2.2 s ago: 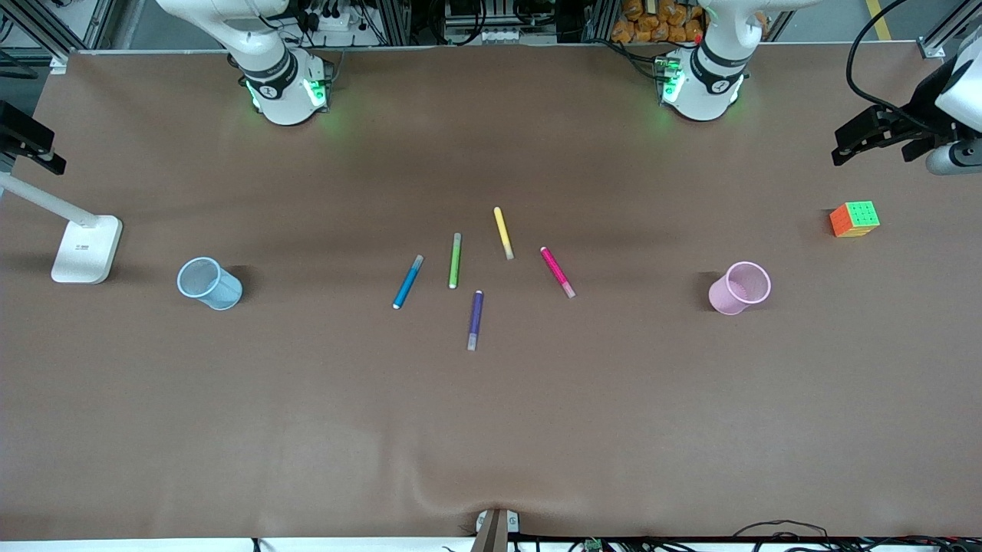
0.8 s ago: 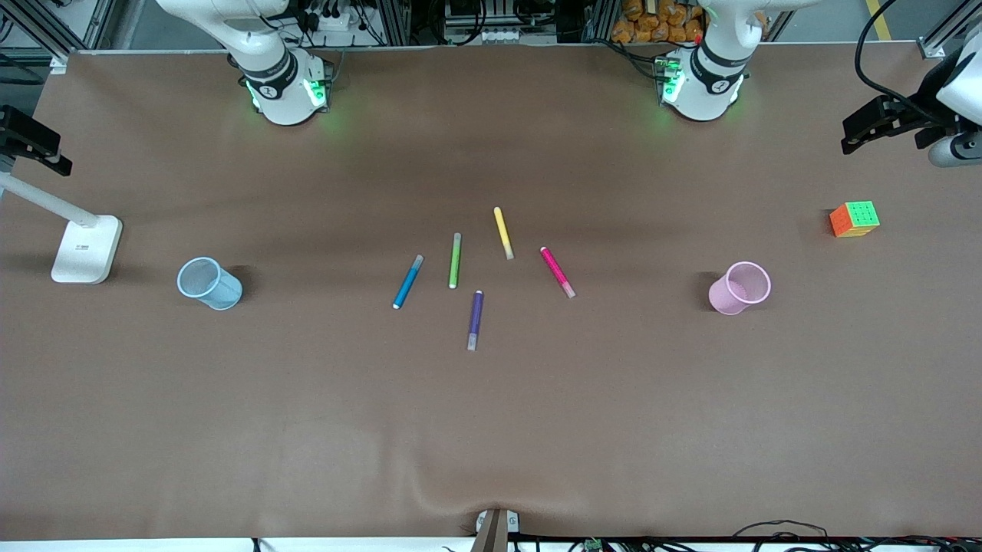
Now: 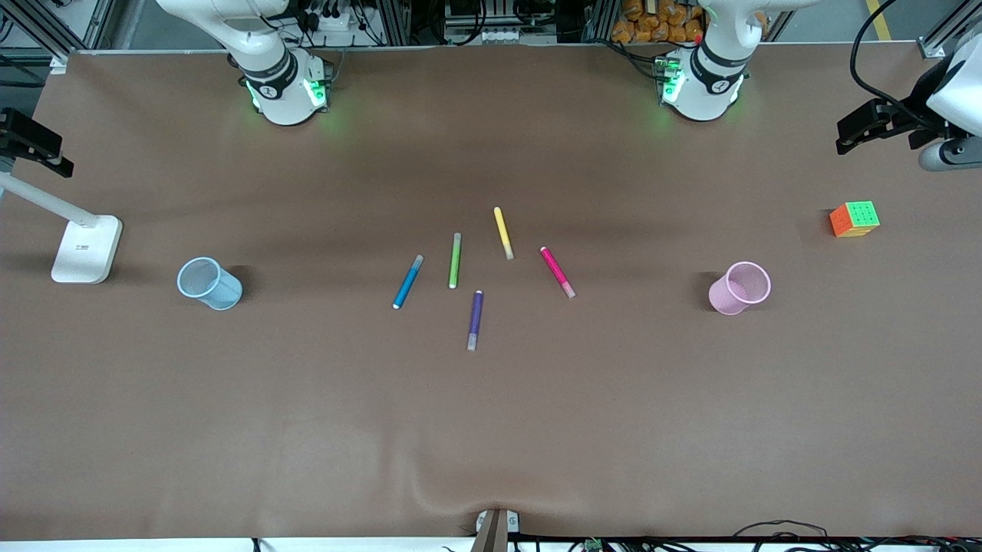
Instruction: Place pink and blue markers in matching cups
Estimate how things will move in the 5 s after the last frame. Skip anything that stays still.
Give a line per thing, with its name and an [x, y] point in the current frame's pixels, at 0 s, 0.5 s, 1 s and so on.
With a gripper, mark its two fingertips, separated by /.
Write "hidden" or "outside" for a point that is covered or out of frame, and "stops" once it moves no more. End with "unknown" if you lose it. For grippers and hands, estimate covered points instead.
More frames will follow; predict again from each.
robot's left gripper: [843, 152]/[911, 146] [842, 152]/[909, 146] [841, 152]/[908, 146] [840, 153]/[907, 146] [840, 153]/[906, 146] [831, 152]/[898, 147] [810, 157]/[877, 154] [790, 176]/[855, 176] [785, 184]/[848, 180] [776, 187]/[838, 182] [743, 196]/[803, 192]

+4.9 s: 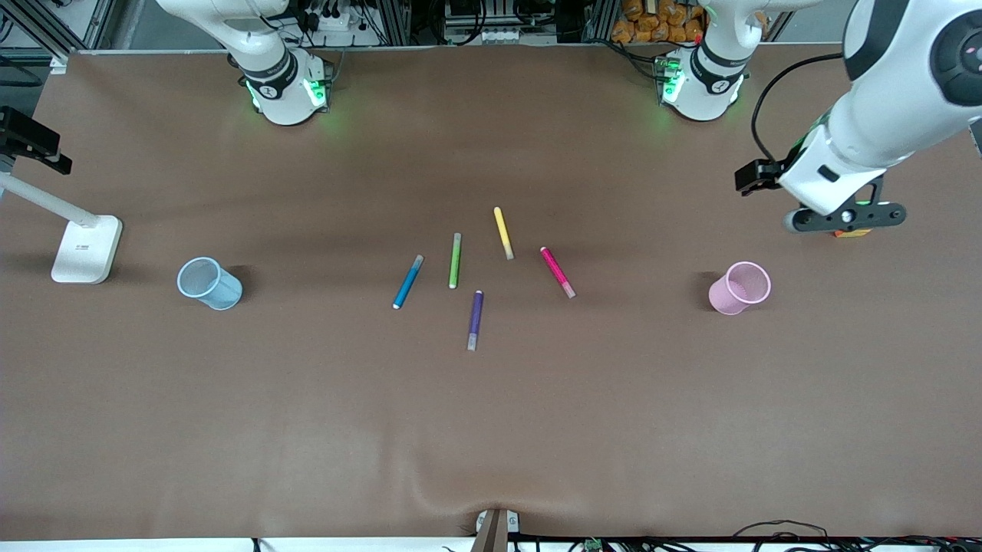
robot's left gripper: [748, 193]/[809, 188] [733, 203]/[791, 200] [719, 228]/[776, 226] [671, 245]/[722, 235] [633, 248]/[677, 233] [605, 278]/[642, 255] [579, 302]/[611, 278] [563, 313]/[589, 293] [554, 313]/[575, 297] stops
robot's right gripper: outside/[68, 168] outside/[68, 168] outside/[67, 168] outside/[68, 169] outside/[68, 169] outside/[67, 169] outside/[67, 169] outside/[66, 169] outside/[67, 170] [25, 193]/[90, 188] [49, 214]/[111, 208]

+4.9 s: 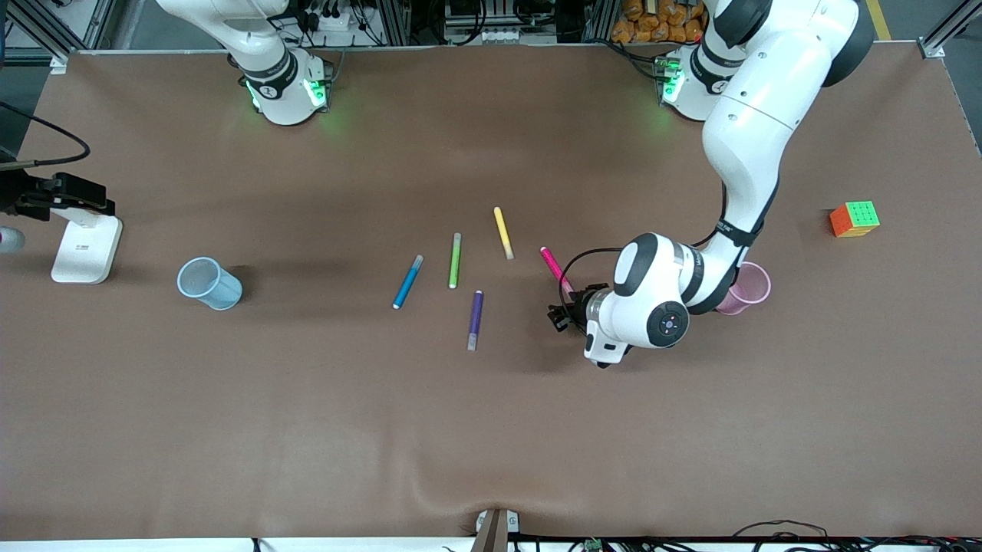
pink marker: [557, 271] [557, 271] [557, 271] [557, 271] [556, 272] [553, 274] [557, 275] [600, 272] [656, 272] [707, 274] [758, 277]
robot's left gripper: [552, 310]/[570, 296] [553, 297]/[572, 284] [554, 290]/[573, 277] [556, 288]/[573, 278] [556, 290]/[571, 280] [557, 290]/[566, 284] [560, 291]/[565, 287] [609, 291]/[615, 286] [686, 288]/[694, 283] [786, 279]/[794, 274] [781, 289]/[788, 285]
robot's right gripper: [50, 214]/[111, 209] [74, 214]/[135, 209] [150, 246]/[206, 240] [236, 254]/[288, 256] [282, 259]/[330, 264] [328, 266]/[371, 276] [356, 271]/[396, 283] [381, 274]/[418, 285] [398, 269]/[424, 277] [404, 265]/[422, 270] [410, 264]/[417, 266]

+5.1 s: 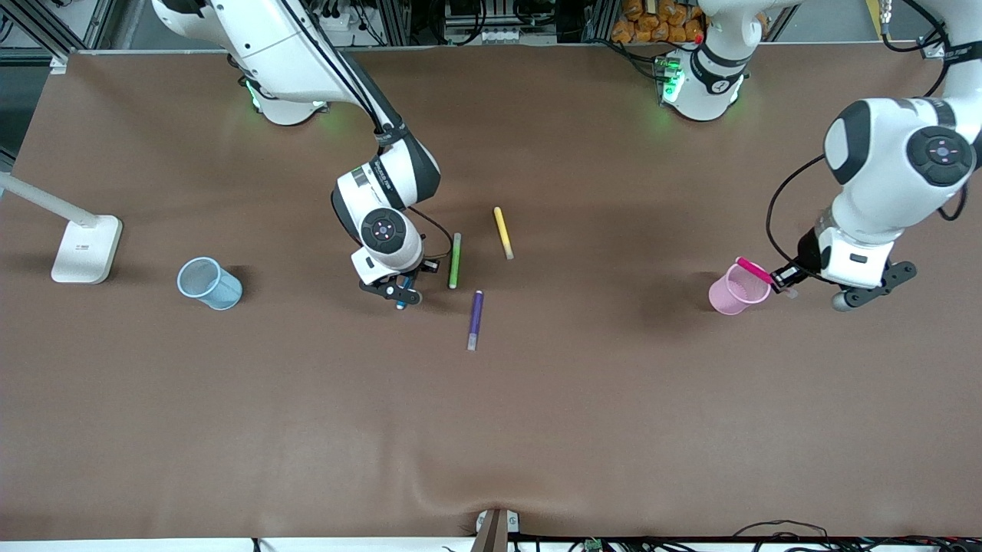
pink marker: [766, 278] [771, 280] [765, 285] [751, 293] stops
blue marker: [408, 282] [353, 282] [279, 278] [190, 272] [187, 264] [196, 262] [205, 271] [207, 279] stops
robot's left gripper: [779, 290]/[786, 287] [790, 293]/[797, 289] [781, 297]/[789, 294] [772, 302]/[786, 295] [768, 311]/[808, 293] [764, 305]/[808, 286] [765, 299]/[810, 279] [773, 297]/[819, 277] [783, 285]/[830, 262] [790, 274]/[838, 250] [802, 272]/[852, 249]
robot's right gripper: [410, 264]/[417, 266] [372, 259]/[380, 262] [260, 256]/[268, 260] [192, 248]/[200, 251] [187, 241]/[194, 244] [195, 238]/[202, 241] [204, 243]/[212, 247] [180, 248]/[211, 266] [136, 265]/[176, 281] [63, 243]/[115, 252] outside/[54, 214]

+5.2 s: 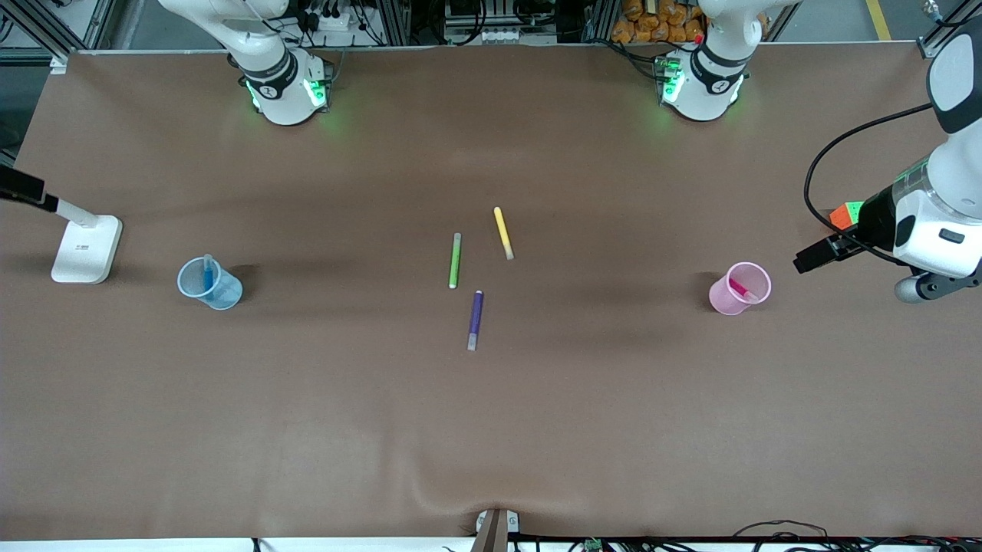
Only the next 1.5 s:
robot's left gripper: [803, 269]/[854, 247] [807, 254]/[863, 237] [841, 245]/[903, 233] [841, 194]/[907, 183]
robot's right gripper: outside/[54, 205] [9, 155]/[71, 154] [17, 154]/[81, 150] outside/[68, 169]

